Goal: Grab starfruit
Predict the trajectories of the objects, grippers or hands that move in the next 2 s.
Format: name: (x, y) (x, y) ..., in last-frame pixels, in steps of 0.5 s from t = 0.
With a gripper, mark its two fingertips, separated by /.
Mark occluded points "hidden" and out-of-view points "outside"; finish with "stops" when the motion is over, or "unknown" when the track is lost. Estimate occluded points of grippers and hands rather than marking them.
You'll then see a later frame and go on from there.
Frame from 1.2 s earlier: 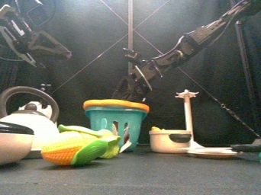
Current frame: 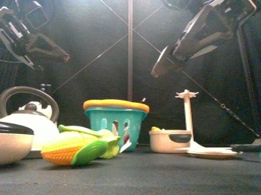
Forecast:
robot's right gripper: (174, 51)/(156, 68) (136, 85)/(123, 90) (107, 119)/(99, 113) (107, 141)/(100, 130) (108, 146)/(101, 135)

